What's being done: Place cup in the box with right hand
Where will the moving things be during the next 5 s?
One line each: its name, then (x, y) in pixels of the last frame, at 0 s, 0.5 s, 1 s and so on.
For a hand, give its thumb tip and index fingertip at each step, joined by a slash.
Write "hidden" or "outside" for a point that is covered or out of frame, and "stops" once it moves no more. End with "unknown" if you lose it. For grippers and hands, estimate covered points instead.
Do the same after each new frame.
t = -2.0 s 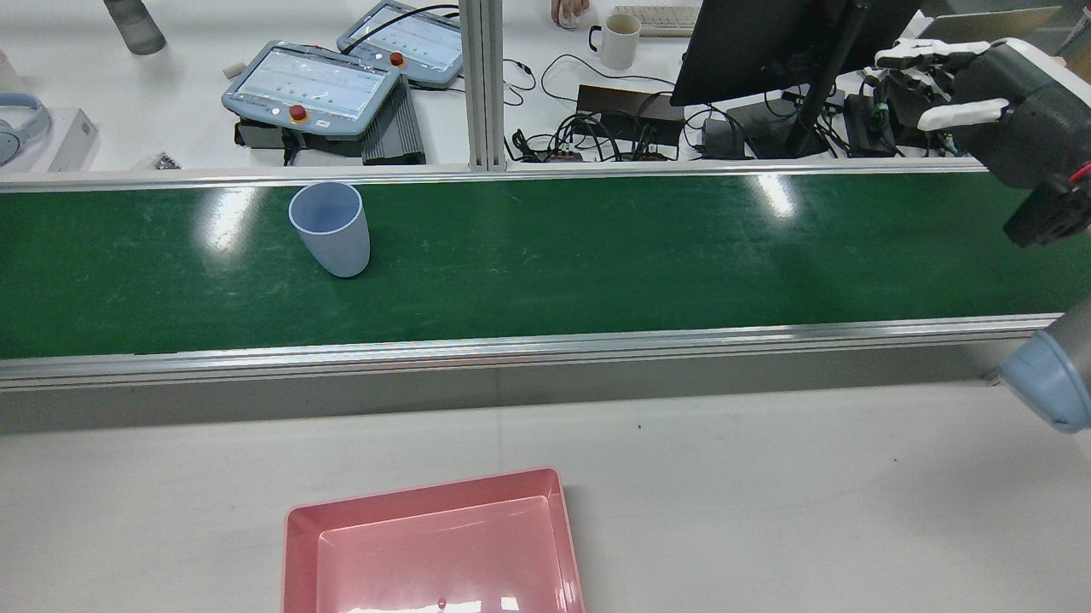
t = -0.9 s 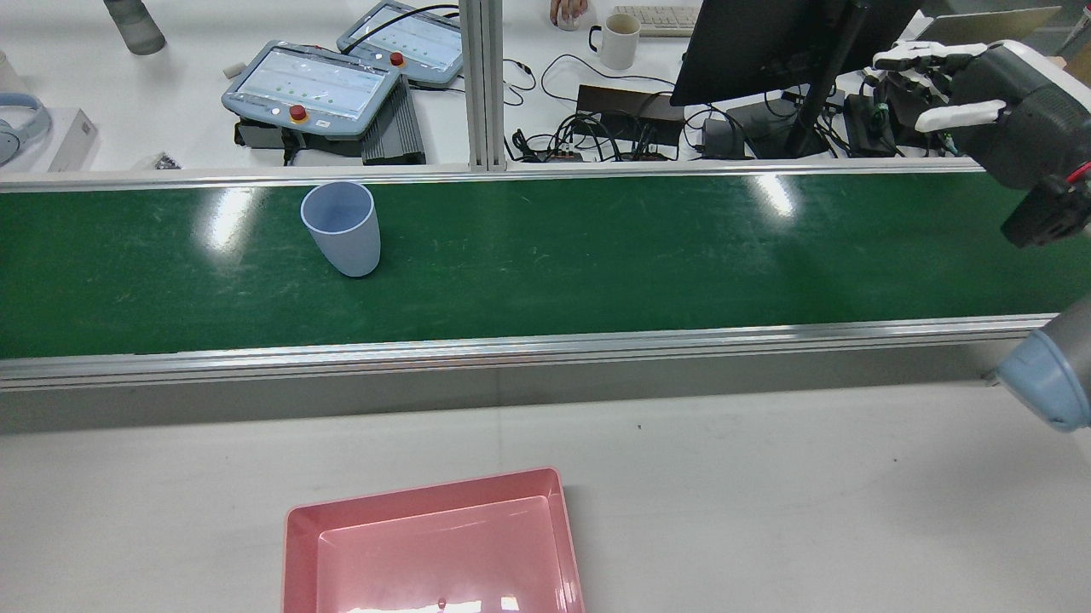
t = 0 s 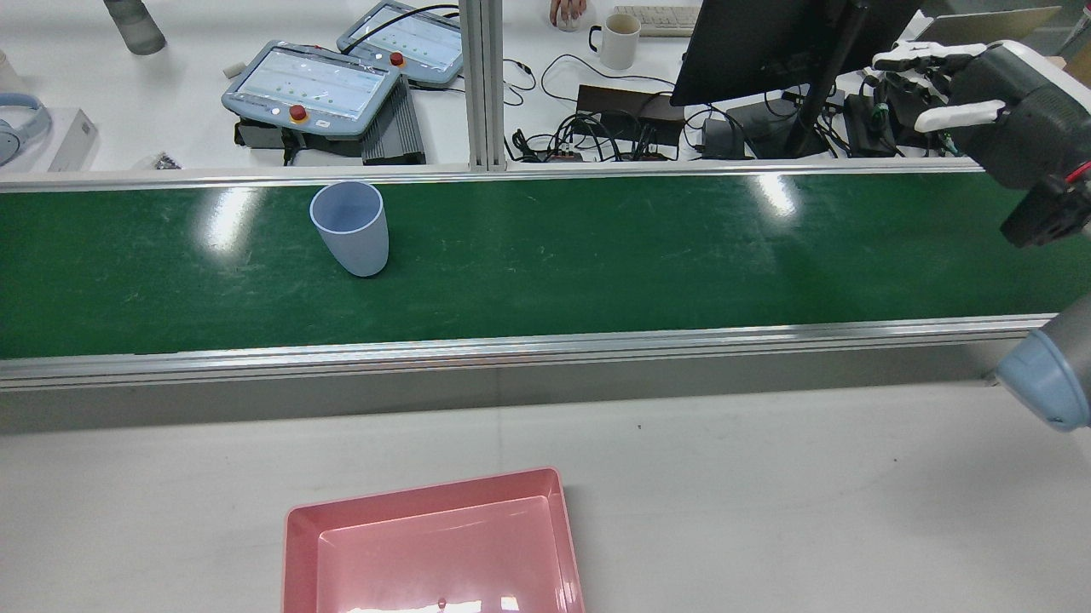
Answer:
light blue plastic cup: (353, 228) (358, 228) (363, 228) (368, 226) (373, 226) (377, 226) (383, 226) (388, 226) (393, 226) (398, 226) (403, 226)
five-fingered robot hand: (917, 124)/(875, 63) (917, 124)/(875, 61) (915, 122)/(873, 59) (914, 113)/(872, 48) (915, 107)/(871, 34) (899, 118)/(852, 49) (878, 138)/(833, 70) (878, 142)/(831, 69) (876, 144)/(829, 69) stops

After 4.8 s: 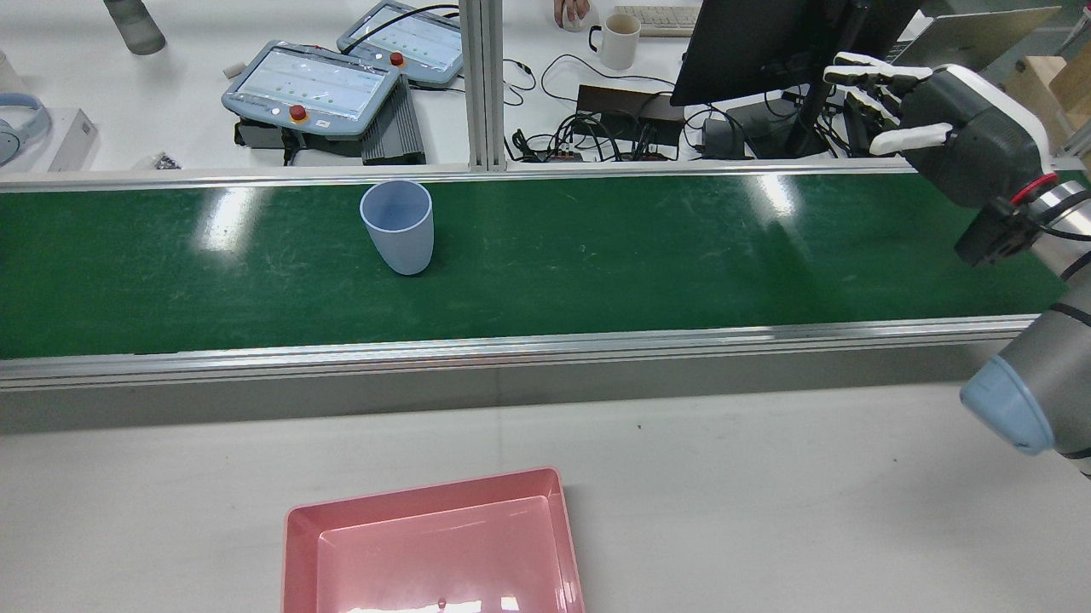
light blue plastic cup: (401, 226) (405, 225) (410, 225) (415, 225) (420, 225) (425, 225) (430, 225) (434, 225) (439, 225) (444, 225) (449, 225)
five-fingered robot hand: (871, 146)/(825, 75) (870, 146)/(823, 76) (869, 146)/(822, 77) (889, 130)/(843, 61) (922, 109)/(877, 38) (943, 101)/(898, 30) (935, 106)/(893, 33) (887, 128)/(849, 50) (841, 158)/(810, 77) (796, 194)/(773, 111) (752, 219)/(740, 132)

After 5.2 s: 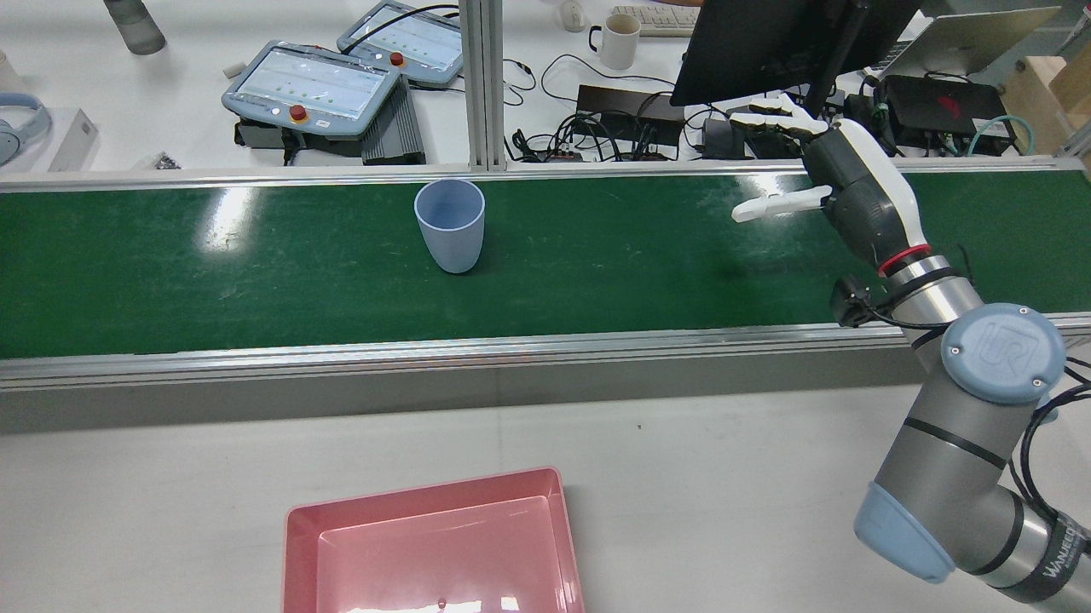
light blue plastic cup: (452, 225) (456, 224) (462, 223) (466, 223) (471, 223) (476, 223) (481, 223) (486, 223) (491, 223) (495, 223) (500, 223)
five-fingered robot hand: (735, 215)/(730, 119) (697, 211)/(699, 118) (666, 218)/(668, 127) (642, 226)/(643, 142) (637, 225)/(643, 146) (627, 224)/(635, 144) (622, 227)/(625, 143) (613, 231)/(615, 146) (604, 235)/(604, 150) (585, 236)/(586, 152) (563, 237)/(564, 157)

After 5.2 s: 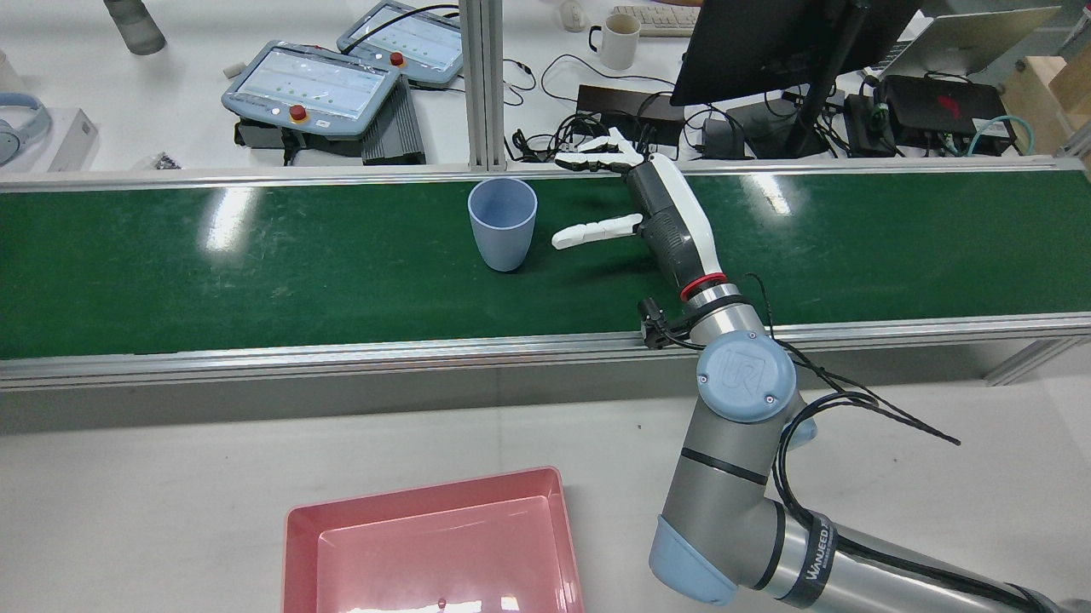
light blue plastic cup: (503, 223) (507, 222) (513, 221) (518, 221) (523, 221) (528, 221) (532, 221) (536, 221) (541, 221) (546, 221) (552, 221)

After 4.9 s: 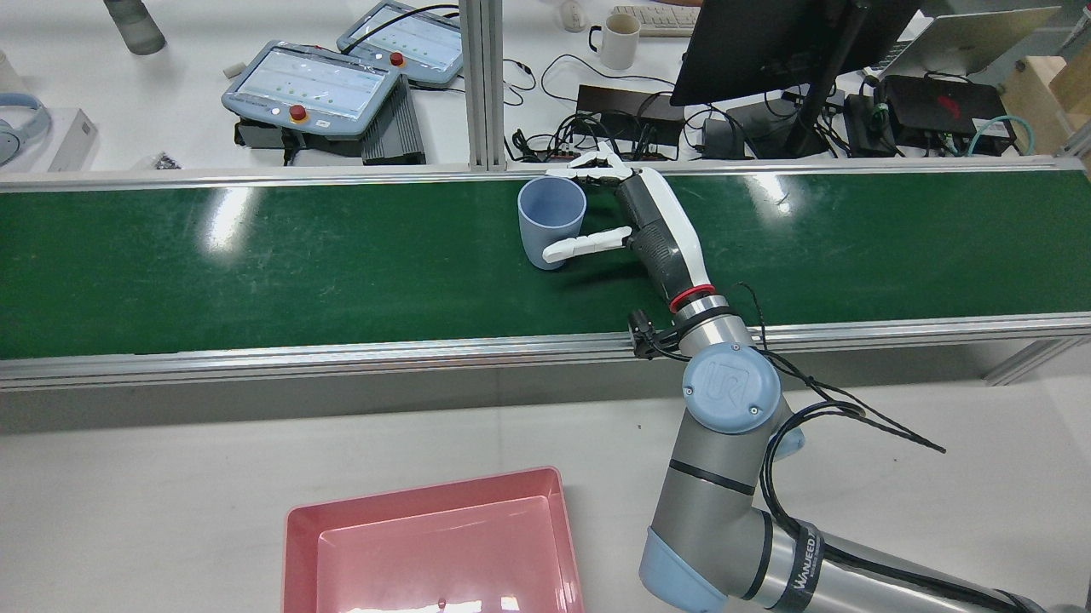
light blue plastic cup: (551, 221) (556, 221) (560, 221) (558, 218) (552, 211) (533, 242) (512, 351) (512, 421) (513, 487) (506, 504) (502, 521)
five-fingered robot hand: (544, 255)/(547, 174) (543, 255)/(552, 177) (542, 255)/(557, 180) (536, 251)/(556, 178) (528, 245)/(551, 170) (512, 288)/(523, 196) (493, 409)/(474, 300) (497, 475)/(476, 378) (500, 539)/(477, 450) (503, 566)/(468, 455) (524, 553)/(482, 432)

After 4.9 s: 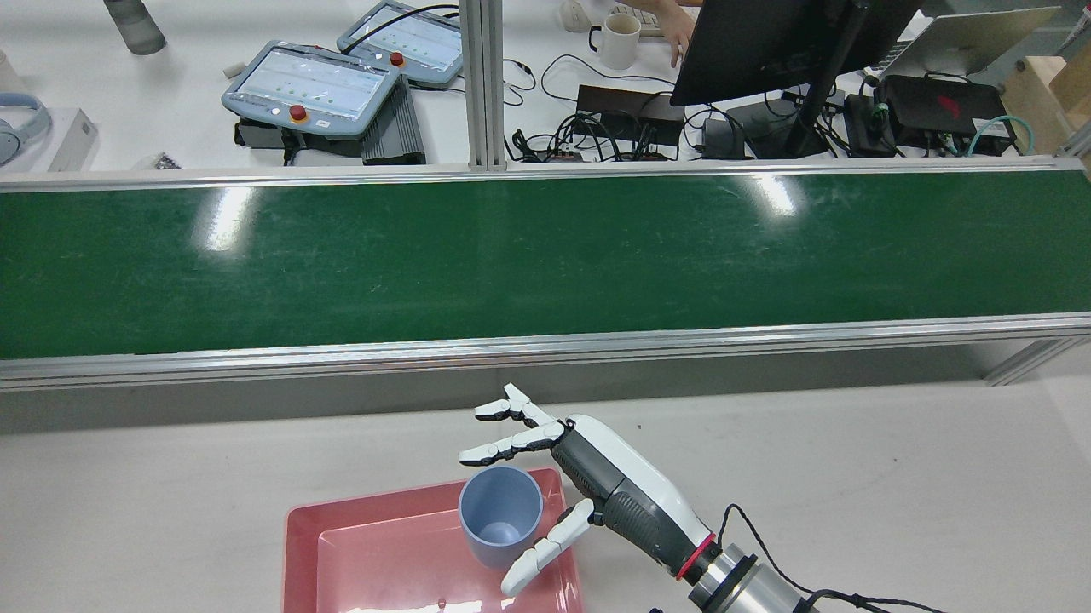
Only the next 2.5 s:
light blue plastic cup: (501, 518) (506, 535) (511, 553) (516, 570) (512, 570) (507, 569)
five-fingered robot hand: (506, 587)/(462, 460) (587, 434)/(552, 334) (669, 280)/(641, 209) (750, 127)/(731, 83) (844, 130)/(842, 74) (938, 137)/(955, 67)
human hand on the left: (699, 37)/(685, 60) (701, 26)/(689, 45) (702, 15)/(693, 30) (704, 4)/(697, 16) stops

